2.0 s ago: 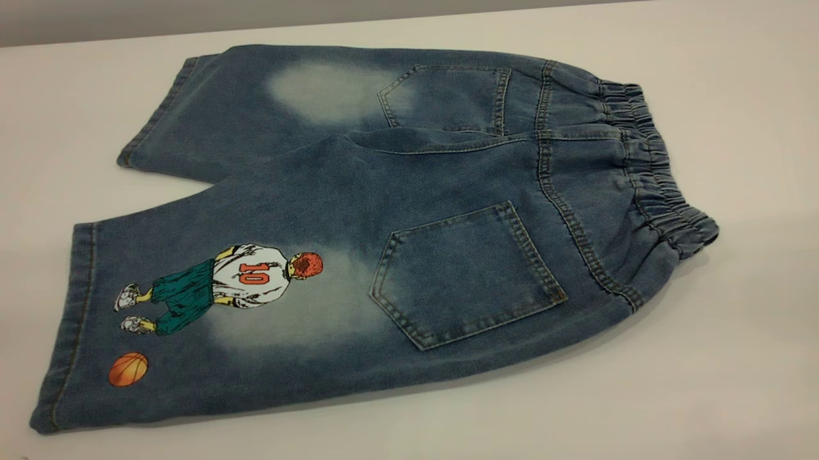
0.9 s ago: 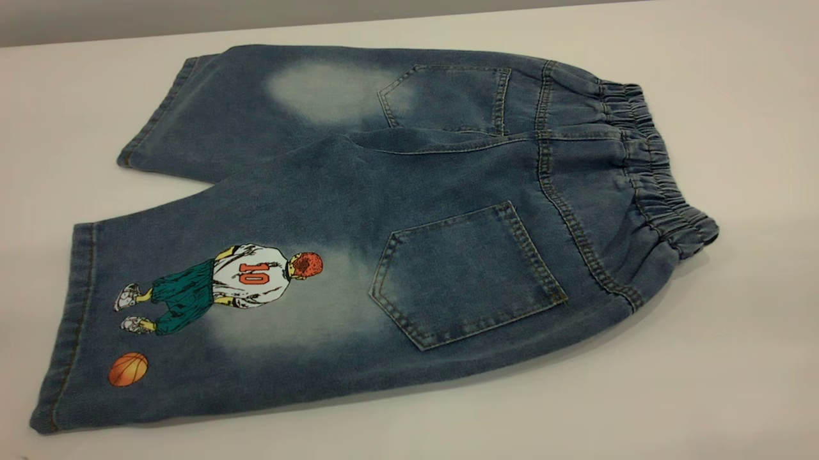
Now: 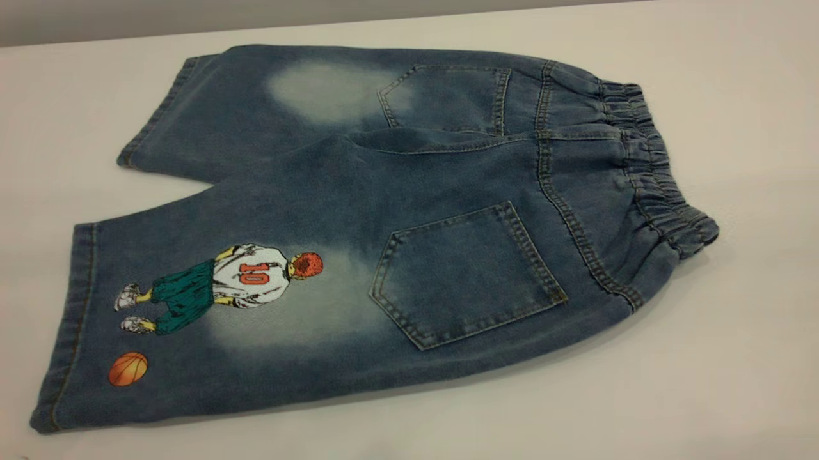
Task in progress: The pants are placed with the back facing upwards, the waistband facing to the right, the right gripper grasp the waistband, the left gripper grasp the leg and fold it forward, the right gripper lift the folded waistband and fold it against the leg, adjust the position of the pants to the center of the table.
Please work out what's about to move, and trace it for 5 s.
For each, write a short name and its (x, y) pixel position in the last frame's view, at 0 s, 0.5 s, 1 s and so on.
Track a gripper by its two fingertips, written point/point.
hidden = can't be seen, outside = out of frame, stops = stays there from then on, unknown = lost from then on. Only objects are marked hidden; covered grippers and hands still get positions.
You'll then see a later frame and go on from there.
robot's right gripper: outside outside outside (652, 36)/(704, 66) (701, 77)/(735, 121) (694, 184)/(732, 222) (671, 215)/(705, 253) (663, 205)/(690, 240) (671, 214)/(682, 228) (675, 224)/(681, 231) (678, 230)/(679, 231)

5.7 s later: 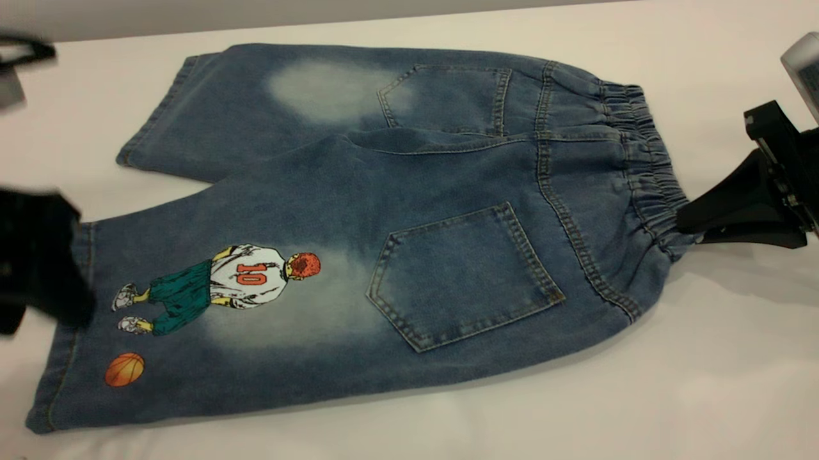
blue denim pants: (376, 230) (376, 230) (376, 230) (376, 230) (376, 230) (376, 230) (376, 230) (375, 222) (377, 183) (381, 125) (381, 108)
robot's left gripper: (14, 337)/(69, 331) (3, 413)/(58, 414) outside/(34, 430) (19, 413)/(72, 415) (24, 407)/(76, 411) (26, 413)/(79, 413) (41, 434)/(79, 433) (62, 400)/(73, 400) (32, 303)/(44, 303) (8, 143)/(19, 142) (35, 74)/(46, 73)
robot's right gripper: (676, 230)/(677, 231) (675, 229)/(677, 231) (675, 229)/(676, 230) (673, 226)/(674, 228) (673, 226)/(674, 228) (673, 226)/(674, 228) (672, 225)/(673, 227) (671, 223)/(672, 225) (676, 170)/(677, 172) (698, 62)/(699, 64) outside

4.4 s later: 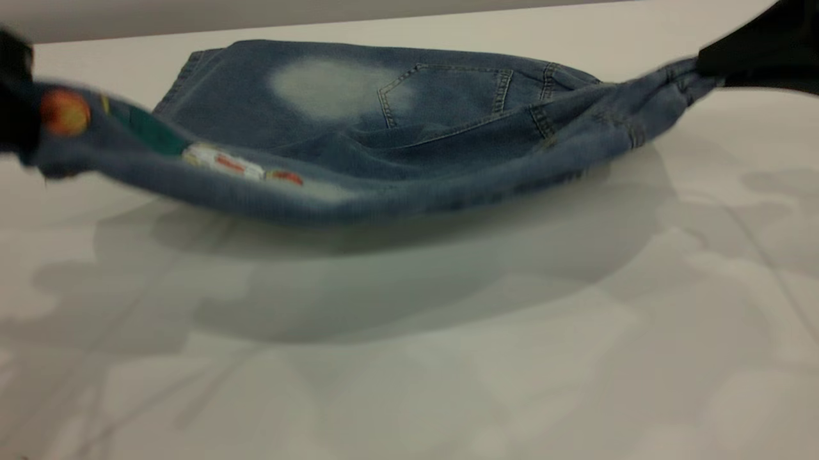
blue denim pants: (381, 133) (381, 109) (381, 94) (381, 83) (380, 85) (379, 88) (378, 91) (377, 95) (377, 98) (377, 98) (369, 98)
robot's left gripper: (8, 164)/(19, 163) (26, 73)/(38, 71) (103, 51)/(113, 49) (165, 29)/(174, 29) (197, 41)/(205, 41) (184, 37)/(193, 37) (164, 33)/(178, 34) (159, 35)/(200, 38) outside outside outside
robot's right gripper: (697, 72)/(698, 74) outside (692, 12)/(693, 14) (682, 9)/(684, 11) (652, 32)/(653, 34) (640, 19)/(663, 47) (637, 15)/(664, 49) (638, 16)/(664, 53) (632, 52)/(659, 89) (618, 90)/(642, 126) (609, 79)/(628, 118)

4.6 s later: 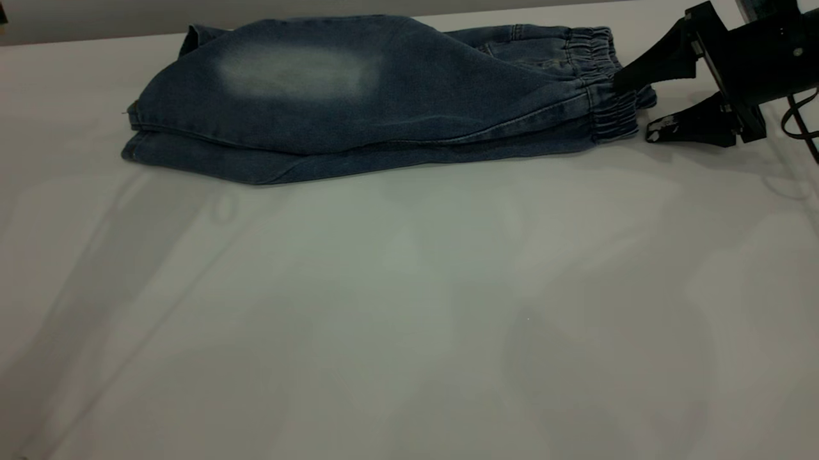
blue denim pants: (377, 98) (367, 98) (358, 97) (357, 97) (352, 96) (349, 96) (354, 93) (367, 87) (370, 81) (352, 82) (331, 86)
robot's left gripper: outside outside outside outside outside outside (160, 15)/(205, 21) (205, 60)/(246, 66) (223, 100)/(262, 106) (229, 123)/(267, 129) (231, 126)/(270, 131)
robot's right gripper: (616, 93)/(639, 129) (606, 69)/(624, 109) (590, 75)/(607, 114) (593, 86)/(612, 121) (574, 103)/(596, 132) (590, 123)/(591, 125) (594, 91)/(595, 93) (607, 30)/(609, 31) outside outside outside

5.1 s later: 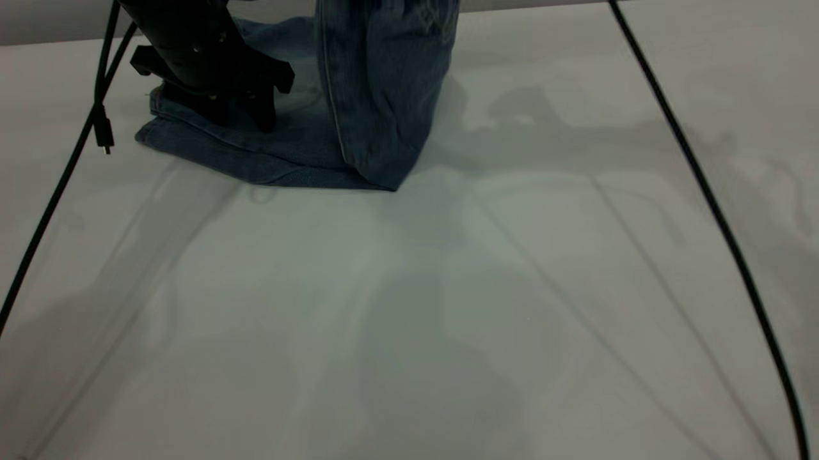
blue denim pants: (326, 87) (329, 90) (325, 93) (314, 94) (306, 97) (301, 101) (297, 104) (292, 107) stops
robot's left gripper: (230, 123)/(269, 128) (182, 59)/(222, 71) (121, 95)/(160, 108) (138, 118)/(175, 132) (137, 118)/(174, 131) (95, 9)/(138, 24) outside outside outside outside outside
robot's right gripper: outside outside outside outside outside outside outside outside/(249, 19) outside outside outside

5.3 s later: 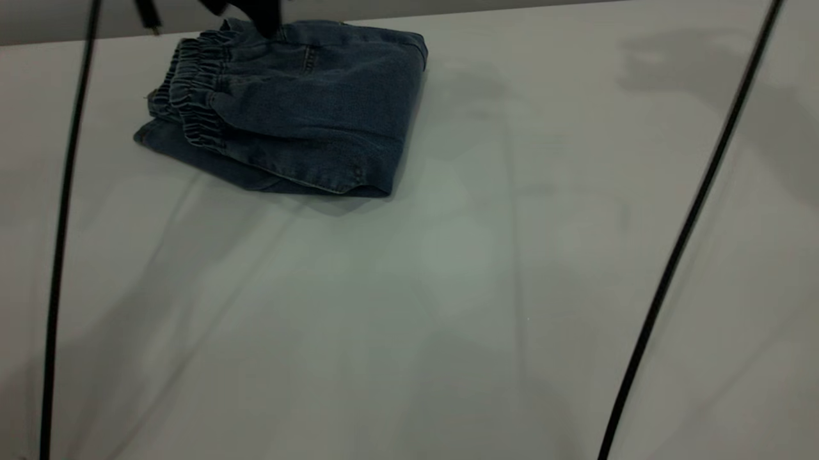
blue denim pants: (289, 109) (289, 109) (289, 111) (347, 137) (380, 160) stops
robot's left gripper: (221, 12)/(261, 29) (279, 50)/(313, 70) (301, 106)/(320, 134) (364, 144)/(394, 161) (397, 127)/(436, 140) outside outside outside stops

